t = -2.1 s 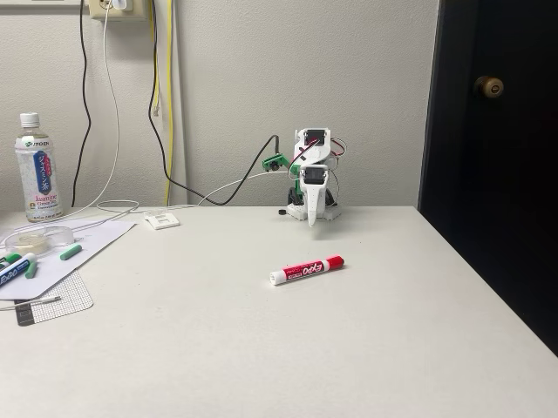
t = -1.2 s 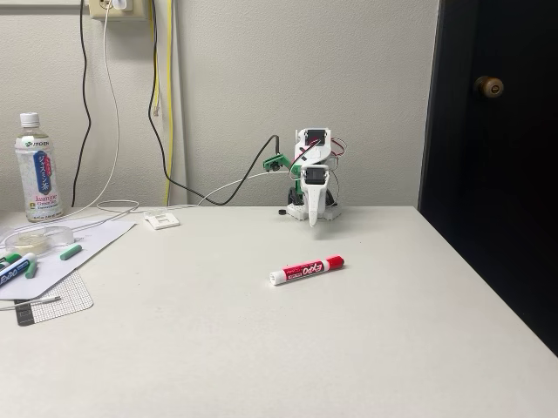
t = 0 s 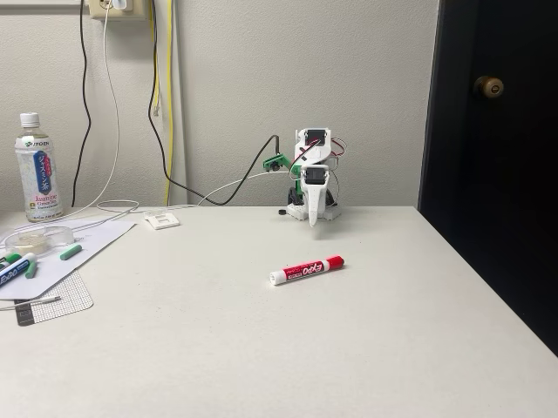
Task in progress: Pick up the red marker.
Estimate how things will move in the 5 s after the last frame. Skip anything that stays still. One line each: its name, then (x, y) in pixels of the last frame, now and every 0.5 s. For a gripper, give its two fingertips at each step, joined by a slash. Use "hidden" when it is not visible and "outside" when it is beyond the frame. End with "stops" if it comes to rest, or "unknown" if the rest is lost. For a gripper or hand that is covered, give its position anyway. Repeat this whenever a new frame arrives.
white robot gripper: (311, 226)/(312, 227) (311, 226)/(312, 227) (311, 226)/(312, 227) (310, 224)/(311, 226) (309, 219)/(310, 221) (307, 199)/(308, 201) (301, 176)/(302, 176) (293, 156)/(295, 156) (293, 166)/(296, 167) (295, 183)/(298, 184) (296, 199)/(300, 201)

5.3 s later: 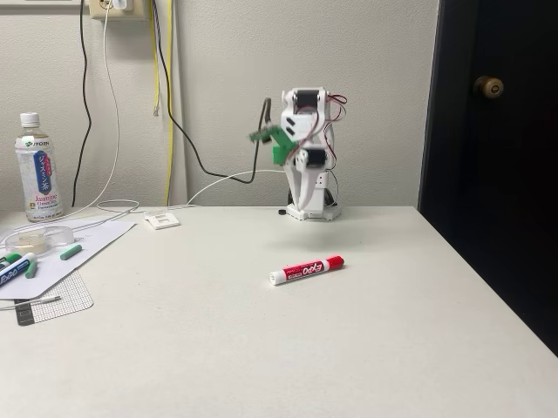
red Expo marker: (307, 270) (307, 270) (307, 270) (307, 270) (307, 270) (307, 270) (306, 270) (305, 270) (305, 257) (313, 216) (321, 169)
white robot gripper: (297, 209)/(301, 211) (306, 221)/(310, 223) (313, 238)/(318, 241) (315, 248)/(330, 253) (315, 263)/(330, 268) (312, 267)/(327, 275) (312, 268)/(323, 274) (311, 268)/(320, 274) (313, 256)/(320, 261) (321, 216)/(328, 219) (327, 172)/(334, 171)

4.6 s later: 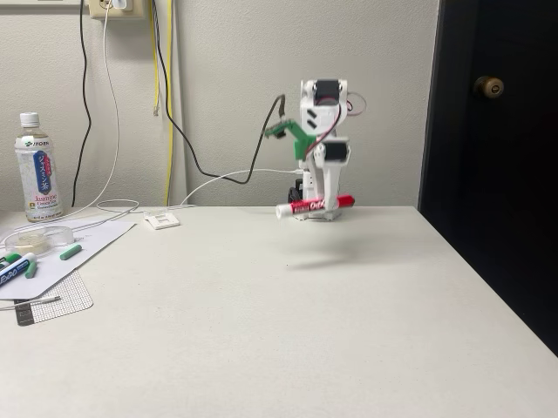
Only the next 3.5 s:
red Expo marker: (315, 206) (322, 160) (330, 125) (322, 111) (312, 136) (302, 143) (302, 152) (303, 162)
white robot gripper: (323, 207)/(330, 210) (328, 163)/(335, 161) (335, 131)/(340, 125) (328, 116)/(331, 107) (318, 141)/(320, 132) (310, 148)/(310, 140) (310, 158)/(311, 150) (311, 167)/(312, 160)

